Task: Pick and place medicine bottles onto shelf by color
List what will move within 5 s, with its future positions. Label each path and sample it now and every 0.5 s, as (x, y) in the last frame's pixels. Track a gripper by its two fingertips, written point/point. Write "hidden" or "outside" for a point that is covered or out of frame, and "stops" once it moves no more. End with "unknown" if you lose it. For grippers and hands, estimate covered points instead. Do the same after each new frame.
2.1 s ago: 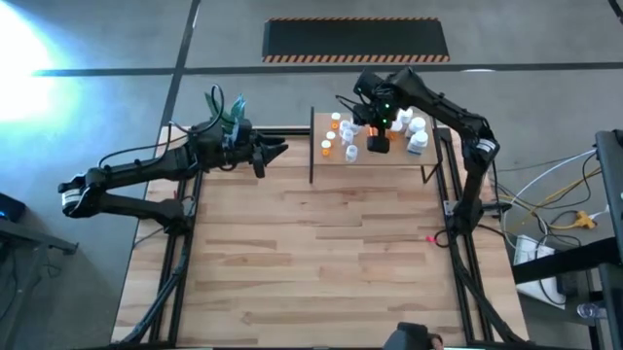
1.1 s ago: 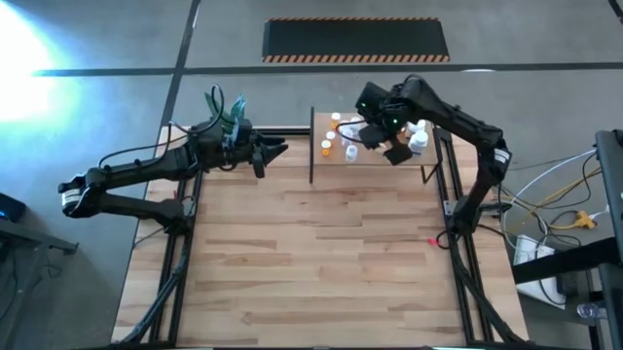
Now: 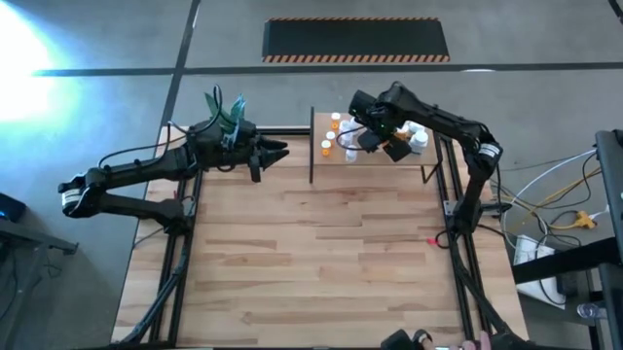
robot's right gripper: (386, 146)/(377, 135) (378, 147)/(374, 138) (372, 139)/(374, 129) (384, 133)/(392, 127) (386, 143)/(393, 138) (385, 150)/(394, 143) (384, 162)/(395, 151) (396, 141)/(404, 133) (404, 122)/(404, 122) (400, 127)/(400, 127) (398, 131)/(398, 131)

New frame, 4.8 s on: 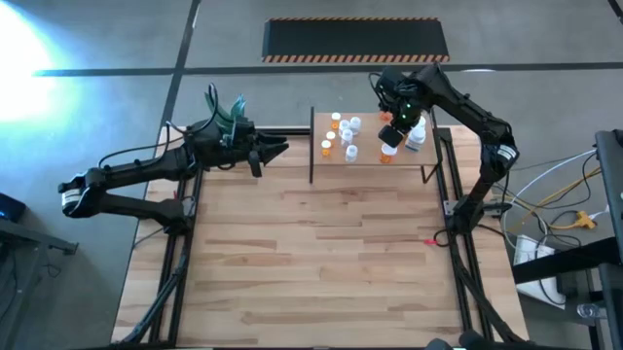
large amber pill bottle: (387, 109) (387, 109) (387, 109) (386, 109) (386, 109) (386, 110) (385, 113) (379, 120) stops
robot's right gripper: (401, 130)/(401, 130) (398, 126)/(398, 126) (400, 128)/(400, 128) (390, 131)/(391, 131) (386, 108)/(386, 108) (390, 99)/(390, 99) (385, 106)/(385, 106) (382, 110)/(382, 110) (357, 119)/(357, 119) (356, 122)/(356, 122) (352, 115)/(352, 115)

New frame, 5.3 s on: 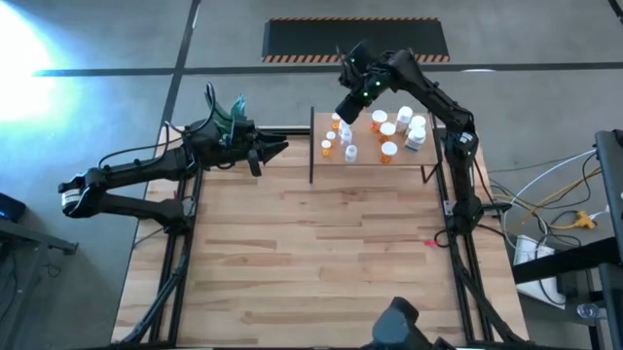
robot's right gripper: (348, 109)/(348, 109) (341, 112)/(341, 112) (338, 114)/(338, 114) (336, 114)/(336, 114) (328, 115)/(328, 115) (323, 105)/(323, 105) (328, 139)/(328, 139) (331, 135)/(331, 135) (327, 132)/(327, 132) (325, 129)/(325, 129) (349, 125)/(349, 125)

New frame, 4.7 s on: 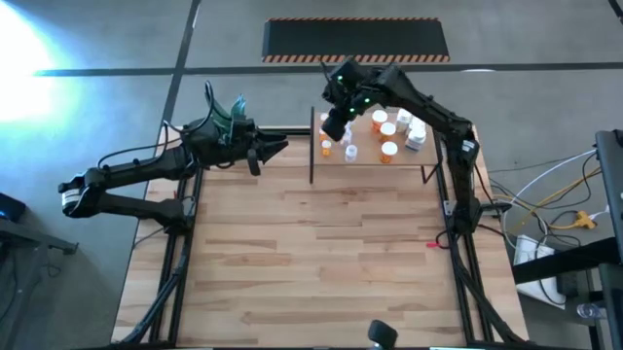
robot's right gripper: (328, 121)/(328, 121) (350, 129)/(350, 128) (349, 135)/(349, 135) (349, 116)/(349, 116) (348, 112)/(348, 112) (347, 104)/(347, 104) (355, 122)/(355, 122) (351, 148)/(351, 148) (347, 146)/(347, 146) (358, 126)/(358, 126) (380, 117)/(380, 117)

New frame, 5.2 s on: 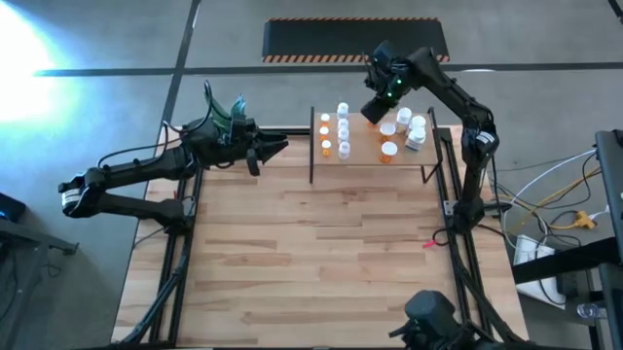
large amber pill bottle: (388, 153) (388, 153) (388, 153) (388, 153) (388, 153) (388, 153) (385, 151) (368, 144) stops
large amber pill bottle: (386, 132) (386, 132) (386, 132) (378, 130) (368, 126) stops
robot's right gripper: (376, 113)/(376, 113) (370, 106)/(370, 106) (389, 125)/(389, 125) (375, 128)/(375, 128) (368, 117)/(368, 117) (380, 137)/(380, 137) (392, 151)/(392, 151) (371, 143)/(371, 143) (370, 125)/(370, 125) (405, 113)/(405, 113) (398, 111)/(398, 111)

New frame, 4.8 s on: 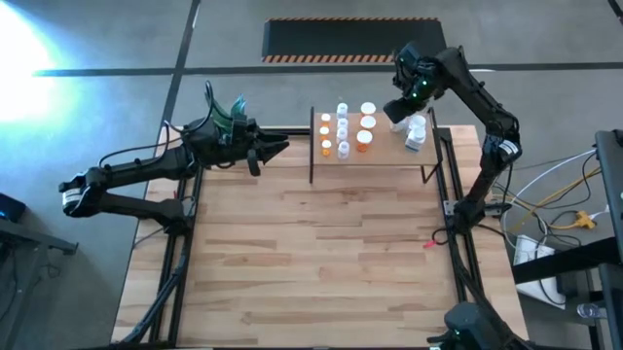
large white bottle: (400, 120) (391, 115) stops
large white bottle: (416, 127) (416, 127) (416, 127) (416, 127) (416, 127) (416, 127) (416, 127) (416, 127) (416, 127) (400, 126) (395, 126)
robot's right gripper: (402, 115)/(402, 115) (394, 109)/(394, 109) (402, 102)/(402, 102) (398, 112)/(398, 112) (393, 105)/(393, 105) (386, 111)/(386, 111) (391, 107)/(391, 107) (405, 104)/(405, 104) (420, 118)/(420, 118) (407, 120)/(407, 120) (401, 121)/(401, 121)

